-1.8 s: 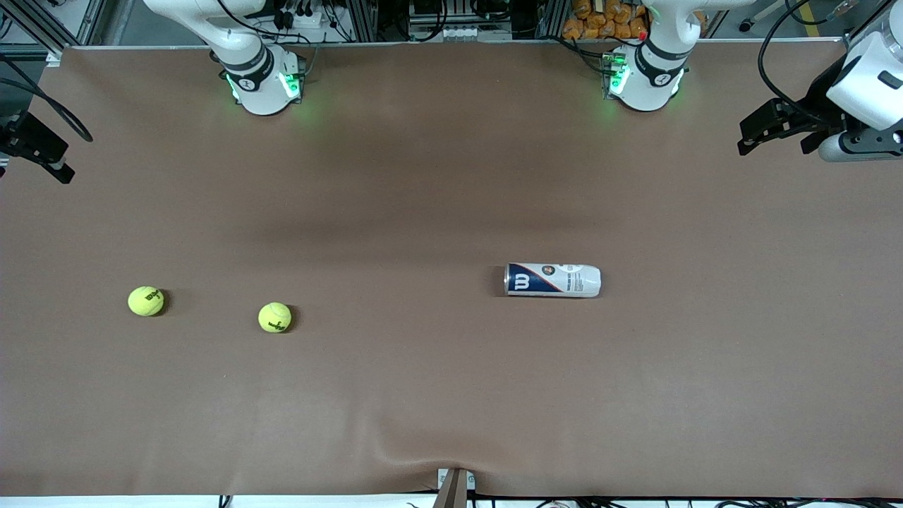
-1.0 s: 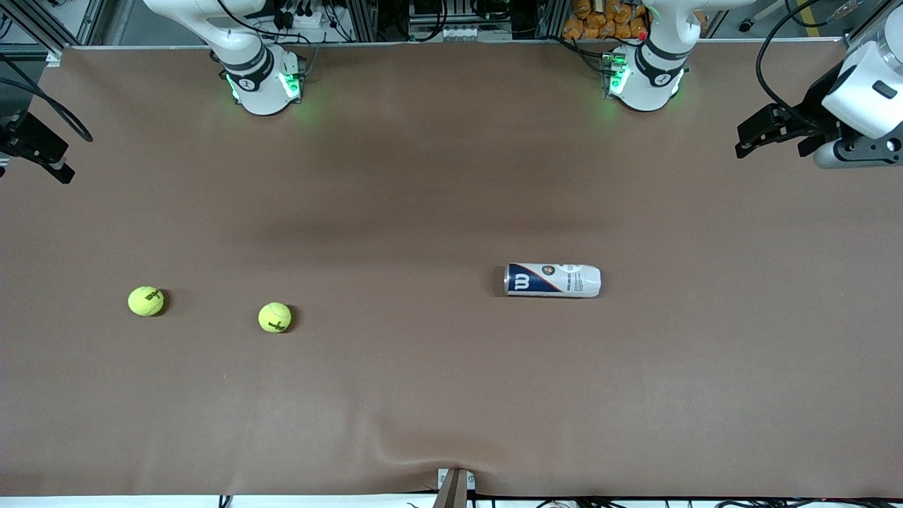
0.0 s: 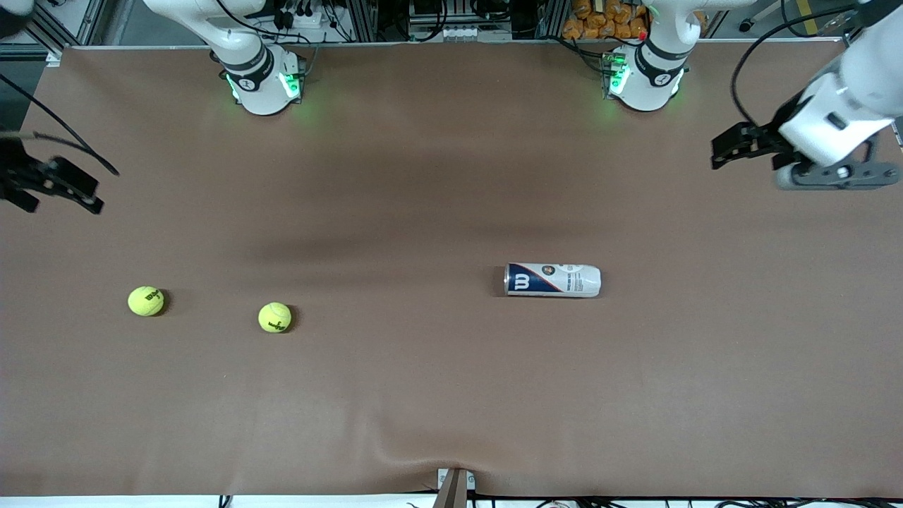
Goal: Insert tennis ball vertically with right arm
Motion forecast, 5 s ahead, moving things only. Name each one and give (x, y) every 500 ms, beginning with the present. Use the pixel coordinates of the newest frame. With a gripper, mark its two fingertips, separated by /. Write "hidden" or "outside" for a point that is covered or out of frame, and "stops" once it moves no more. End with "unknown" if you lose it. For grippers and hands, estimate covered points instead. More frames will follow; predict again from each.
yellow tennis ball: (275, 317) (275, 317) (275, 317) (275, 317) (275, 317) (275, 317) (275, 317) (278, 317) (279, 317) (259, 313) (216, 297)
robot's left gripper: (715, 165)/(772, 164) (647, 205)/(701, 213) (604, 218)/(650, 236) (596, 229)/(633, 255) (578, 239)/(606, 270) (581, 251)/(600, 286) (575, 254)/(588, 290) (578, 259)/(586, 295) stops
robot's right gripper: (38, 207)/(98, 208) (93, 228)/(146, 228) (172, 261)/(217, 259) (208, 294)/(249, 294) (243, 309)/(281, 313) (250, 314)/(287, 319) (262, 316)/(297, 323) (261, 316)/(297, 323) (267, 318)/(292, 323) (259, 318)/(285, 322) (206, 299)/(236, 305)

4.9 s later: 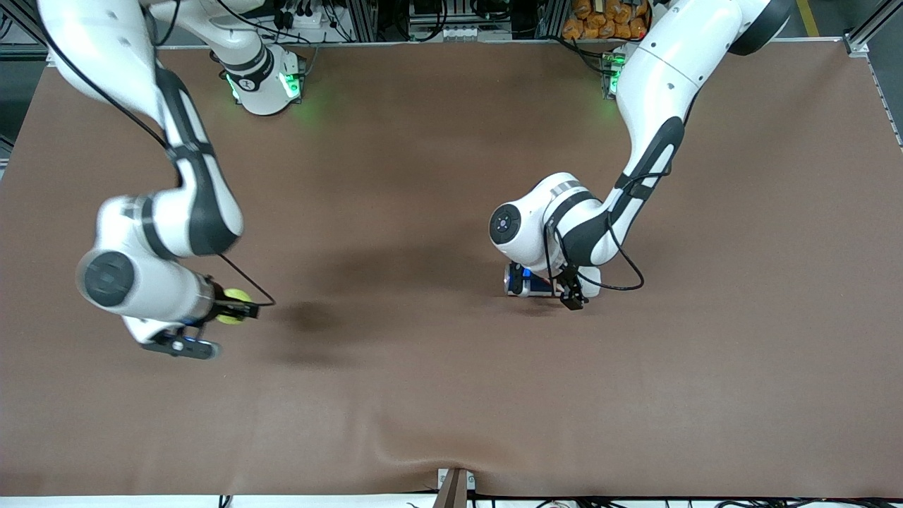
yellow tennis ball: (233, 306) (158, 267) (83, 228) (41, 206) (41, 207) (39, 207) (36, 207) (33, 207) (32, 207) (34, 208) (52, 209)
white and blue tennis ball can: (553, 281) (553, 282) (553, 283) (553, 284) (553, 284) (537, 286) (495, 285) (437, 284) (406, 282) (395, 274) (394, 264)
robot's left gripper: (582, 264)/(585, 300) (583, 267)/(586, 303) (584, 268)/(587, 304) (583, 269)/(586, 302) (584, 272)/(586, 301) (577, 275)/(579, 304) (528, 276)/(531, 305) (468, 281)/(476, 311) (423, 290)/(435, 319) (402, 286)/(415, 313) (393, 273)/(407, 297)
robot's right gripper: (222, 307)/(251, 312) (116, 250)/(151, 254) (39, 213)/(79, 217) (37, 214)/(79, 216) (37, 215)/(79, 216) (37, 215)/(78, 217) (35, 216)/(76, 217) (29, 216)/(71, 217) (28, 215)/(70, 217) (28, 216)/(70, 217) (47, 217)/(88, 217)

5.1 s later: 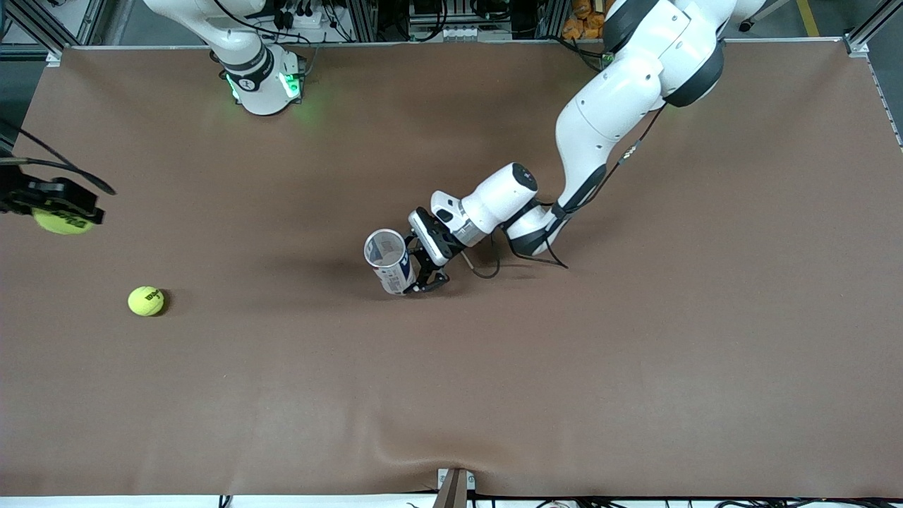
yellow tennis ball: (63, 210) (140, 217) (238, 226) (325, 235) (362, 242) (376, 248) (385, 255) (392, 263) stops
robot's right gripper: (62, 217)/(102, 218) (137, 218)/(174, 226) (231, 228)/(265, 238) (315, 232)/(348, 243) (356, 241)/(387, 250) (363, 242)/(393, 251) (367, 242)/(400, 251) (362, 240)/(404, 253) (324, 240)/(369, 254) (168, 251)/(218, 265) (82, 266)/(131, 273)

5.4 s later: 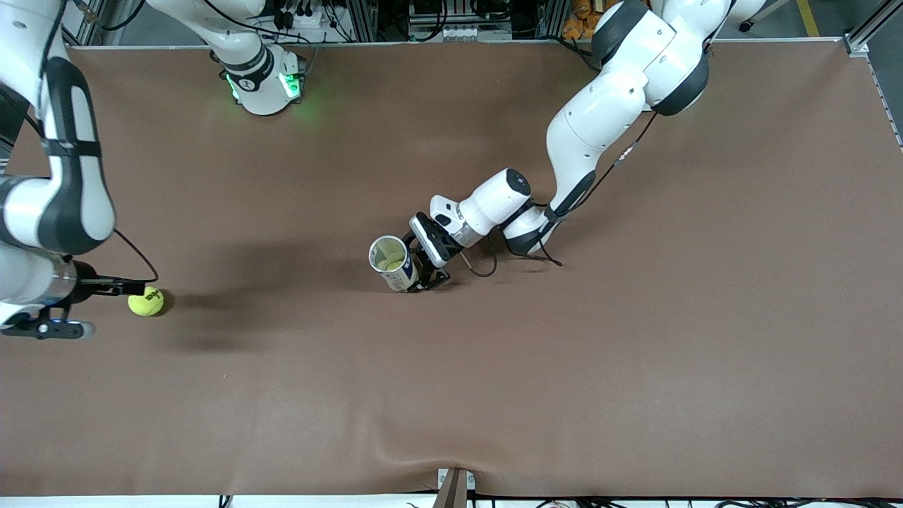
yellow tennis ball: (145, 301) (145, 301) (144, 301) (143, 301) (144, 301) (144, 301) (132, 299) (141, 285) (198, 273) (275, 268) (352, 262)
robot's right gripper: (94, 287)/(139, 290) (122, 294)/(163, 293) (128, 298)/(168, 296) (122, 298)/(162, 295) (118, 298)/(158, 295) (126, 300)/(153, 297) (117, 299)/(144, 295) (113, 290)/(145, 287) (174, 260)/(207, 262) (285, 229)/(316, 240) (369, 230)/(398, 244)

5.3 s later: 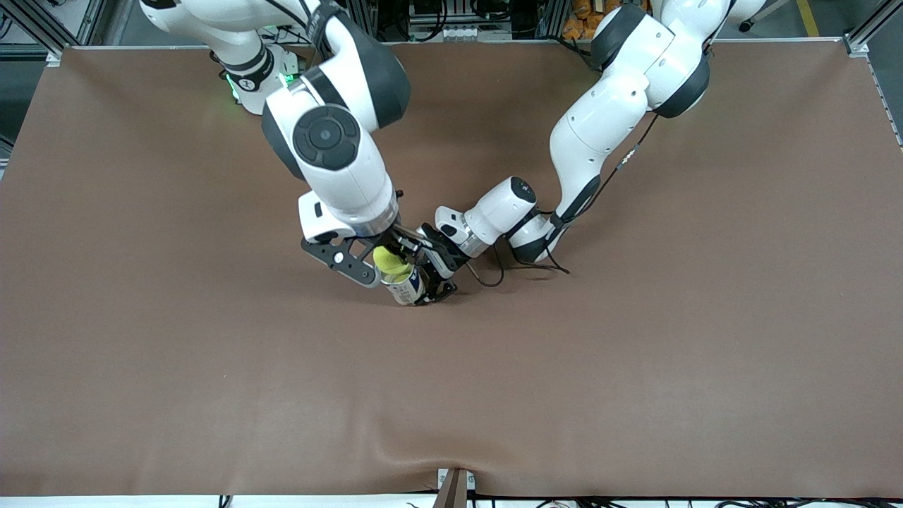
yellow tennis ball: (392, 260) (394, 263) (395, 267) (397, 270) (398, 274) (402, 275) stops
robot's left gripper: (399, 279)/(415, 303) (399, 279)/(415, 303) (399, 279)/(415, 304) (399, 279)/(415, 304) (399, 277)/(416, 304) (399, 276)/(419, 306) (402, 277)/(421, 307) (408, 277)/(428, 306) (423, 268)/(443, 297) (457, 265)/(480, 294) (517, 269)/(552, 295)
robot's right gripper: (379, 243)/(406, 258) (375, 255)/(401, 270) (380, 254)/(406, 267) (372, 249)/(411, 270) (354, 248)/(395, 269) (209, 265)/(253, 289) (63, 265)/(116, 279) (14, 247)/(77, 245) outside/(58, 187) outside/(57, 178) outside/(58, 178)

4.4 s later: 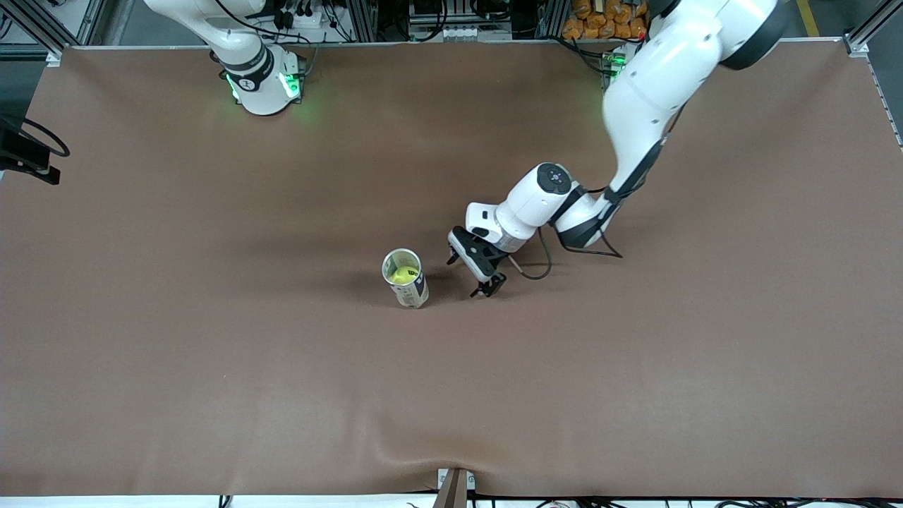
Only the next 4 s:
robot's left gripper: (448, 266)/(470, 295) (494, 266)/(526, 294) (576, 269)/(620, 290) (660, 269)/(711, 282) (709, 229)/(767, 235) (729, 184)/(788, 187) (726, 141)/(784, 143) (727, 140)/(785, 141) (735, 151)/(794, 151)
robot's right gripper: outside/(56, 178) outside/(58, 178) outside/(66, 179) outside/(62, 190) (28, 195)/(90, 189) (47, 223)/(107, 221) (53, 208)/(112, 207) (50, 205)/(109, 205) (38, 198)/(99, 197)

